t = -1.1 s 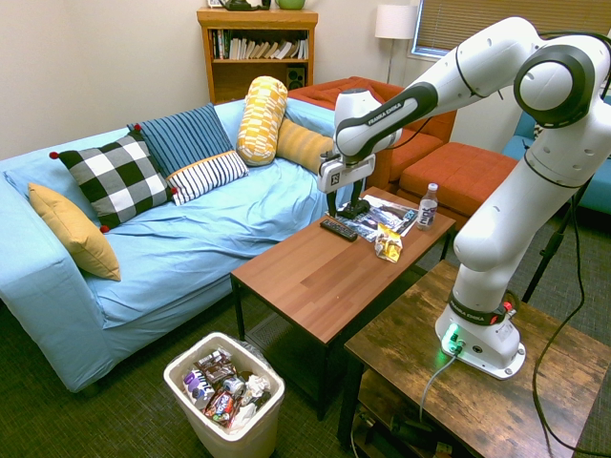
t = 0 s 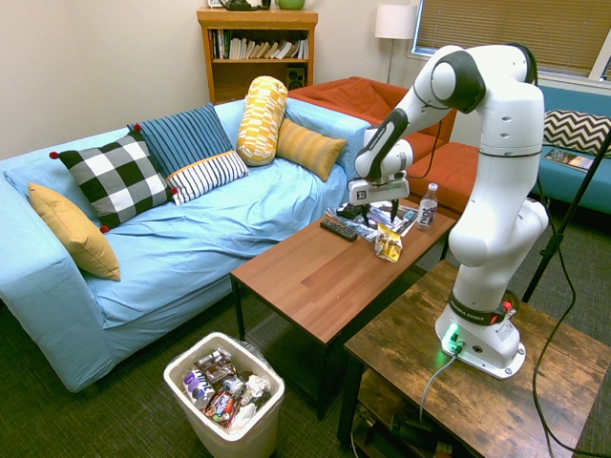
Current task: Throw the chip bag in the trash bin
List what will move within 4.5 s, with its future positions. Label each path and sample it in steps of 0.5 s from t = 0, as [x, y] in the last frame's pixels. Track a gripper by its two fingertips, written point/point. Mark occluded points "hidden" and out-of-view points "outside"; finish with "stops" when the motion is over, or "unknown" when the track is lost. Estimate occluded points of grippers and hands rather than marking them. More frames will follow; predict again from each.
yellow chip bag: [388, 243] [388, 243] [388, 243] [387, 244] [384, 244] [370, 239] [338, 228] [278, 253] [237, 306] [232, 341]
robot gripper: [367, 225]/[392, 221] [372, 236]/[397, 232] [372, 242]/[396, 239] [373, 244]/[393, 241] [373, 242]/[387, 240] [363, 229]/[372, 229] [335, 213]/[340, 212] [271, 237]/[276, 236] [226, 292]/[232, 289] [220, 327]/[225, 323]

